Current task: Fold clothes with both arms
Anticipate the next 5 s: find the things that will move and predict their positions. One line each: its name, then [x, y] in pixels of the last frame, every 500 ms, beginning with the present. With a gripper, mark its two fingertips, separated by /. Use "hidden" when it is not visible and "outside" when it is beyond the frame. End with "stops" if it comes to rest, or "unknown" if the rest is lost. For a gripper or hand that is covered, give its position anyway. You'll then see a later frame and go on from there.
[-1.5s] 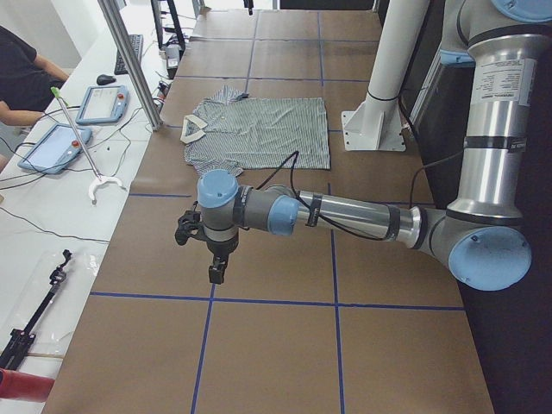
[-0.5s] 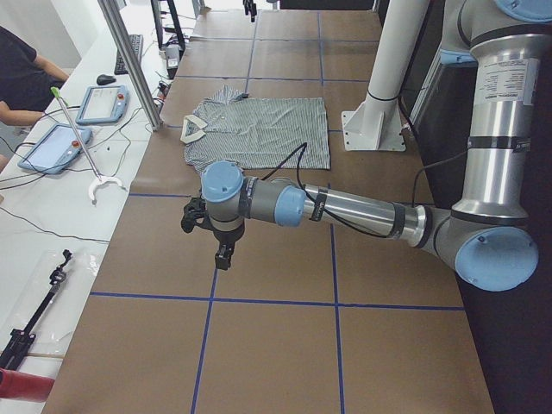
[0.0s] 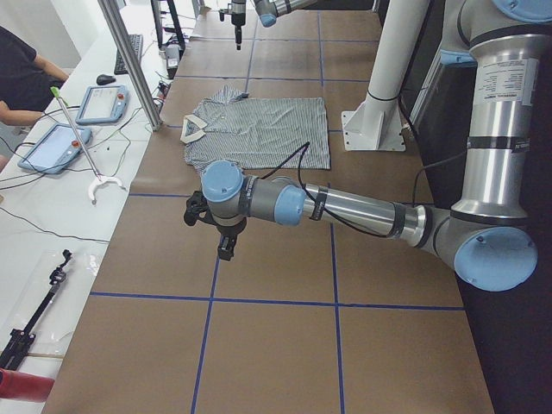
robot's left gripper: [230, 254]/[240, 226] [227, 251]/[238, 223] [226, 249]/[237, 222] [225, 249]/[237, 222] [225, 249]/[237, 222] [225, 250]/[237, 222] [224, 249]/[237, 221] [224, 247]/[236, 220] [217, 228]/[230, 203] [207, 195]/[216, 173] [197, 190]/[203, 173]
robot's right gripper: [240, 53]/[239, 47] [224, 78]/[229, 71] [223, 88]/[228, 82] [224, 91]/[229, 85] [226, 89]/[227, 89] [226, 89]/[226, 89] [222, 103]/[222, 103] [216, 107]/[216, 107] [212, 105]/[218, 99] [223, 82]/[231, 77] [232, 67]/[239, 63]

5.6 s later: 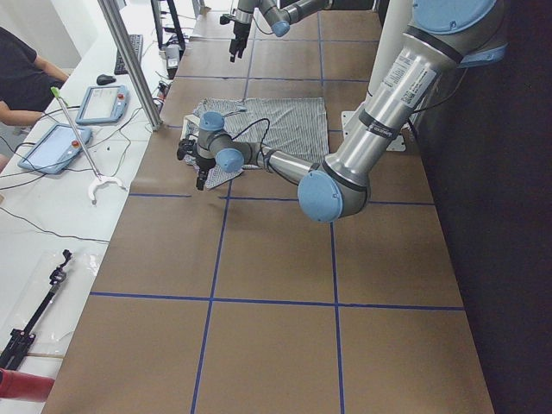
robot's left gripper: [202, 190]/[207, 178] [203, 194]/[208, 183] [205, 193]/[209, 183] [207, 192]/[211, 184] [209, 190]/[210, 186] [212, 177]/[212, 177] [218, 153]/[218, 153] [212, 149]/[212, 149] [210, 150]/[210, 149] [213, 147]/[214, 138] [234, 144]/[236, 131]
robot's right gripper: [234, 65]/[241, 61] [234, 65]/[241, 61] [234, 65]/[241, 61] [234, 65]/[241, 61] [235, 65]/[242, 61] [235, 65]/[242, 61] [235, 65]/[242, 61] [235, 66]/[242, 62] [234, 65]/[241, 61] [238, 69]/[245, 65] [262, 80]/[270, 77]

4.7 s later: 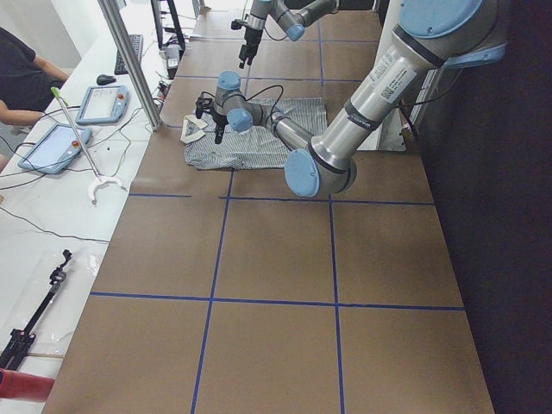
robot's left gripper: [217, 144]/[219, 133] [241, 146]/[243, 133] [251, 156]/[252, 142] [252, 160]/[253, 146] [252, 161]/[253, 147] [251, 162]/[252, 148] [251, 162]/[252, 148] [251, 161]/[252, 145] [259, 151]/[258, 134] [298, 138]/[295, 124] [323, 158]/[316, 145]
robot's right gripper: [242, 71]/[249, 68] [277, 86]/[284, 82] [311, 99]/[318, 94] [318, 102]/[325, 97] [319, 103]/[326, 97] [320, 103]/[326, 98] [320, 104]/[326, 99] [323, 103]/[324, 101] [324, 99]/[324, 99] stops

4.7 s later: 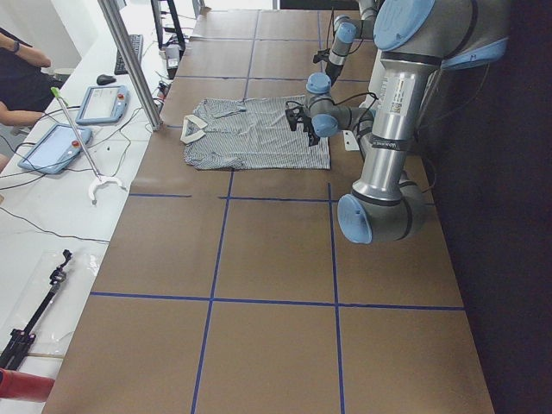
striped polo shirt: [258, 134] [258, 134] [258, 134] [258, 134] [258, 134] [258, 134] [258, 134] [261, 132] [265, 131] [270, 131] [264, 131]
robot's left gripper: [308, 143]/[304, 130] [327, 163]/[320, 151] [335, 170]/[328, 159] [333, 170]/[327, 160] [331, 171]/[325, 162] [330, 171]/[325, 163] [330, 171]/[326, 164] [328, 165]/[328, 165] [336, 154]/[336, 154] [351, 143]/[351, 143] [314, 132]/[314, 132]
robot's right gripper: [325, 98]/[325, 98] [324, 98]/[325, 98] [324, 98]/[324, 97] [324, 97]/[324, 97] [324, 97]/[324, 97] [323, 97]/[324, 97] [324, 97]/[324, 97] [323, 97]/[324, 97] [327, 93]/[327, 93] [333, 83]/[333, 83] [304, 79]/[304, 79]

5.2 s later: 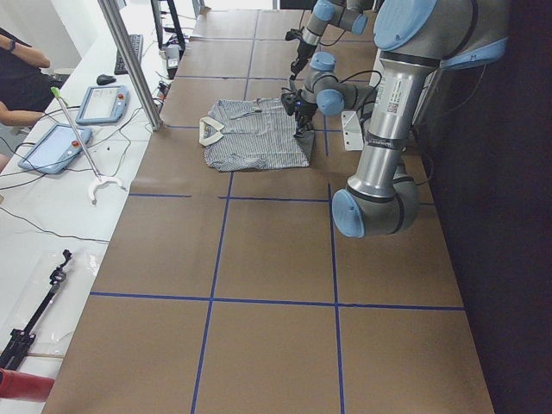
striped polo shirt: [260, 131] [254, 132] [248, 133] [242, 134] stops
robot's left gripper: [290, 137]/[290, 137] [241, 156]/[241, 155] [224, 162]/[224, 162] [220, 165]/[220, 165] [216, 167]/[216, 167] [215, 169]/[215, 169] [215, 169]/[215, 165] [217, 167]/[217, 162] stops
robot's right gripper: [287, 84]/[287, 84] [251, 90]/[251, 90] [231, 95]/[231, 95] [223, 96]/[224, 96] [222, 98]/[222, 98] [220, 100]/[223, 97] [222, 98]/[227, 94] [250, 98]/[257, 94] [266, 102]/[273, 98] [270, 103]/[275, 100] [273, 101]/[273, 100]

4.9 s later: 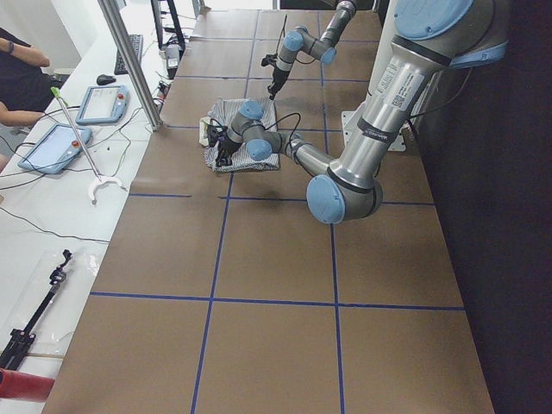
striped polo shirt: [242, 135] [248, 130] [254, 125] [264, 122] [278, 119] [291, 115] [298, 114] stops
robot's left gripper: [219, 167]/[218, 162] [219, 166]/[218, 161] [218, 163]/[218, 158] [219, 157]/[219, 152] [221, 154]/[220, 149] [229, 147]/[228, 142] [245, 134]/[244, 129] [283, 131]/[280, 123] [301, 146]/[297, 137] [305, 153]/[301, 144] [305, 157]/[301, 148]
robot's right gripper: [273, 101]/[273, 101] [284, 94]/[284, 94] [283, 87]/[283, 86] [285, 77]/[285, 76] [300, 81]/[300, 80] [328, 86]/[328, 86] [349, 86]/[350, 84] [319, 84]/[327, 76] [286, 76]/[294, 67] [276, 79]/[284, 70] [275, 81]/[283, 72]

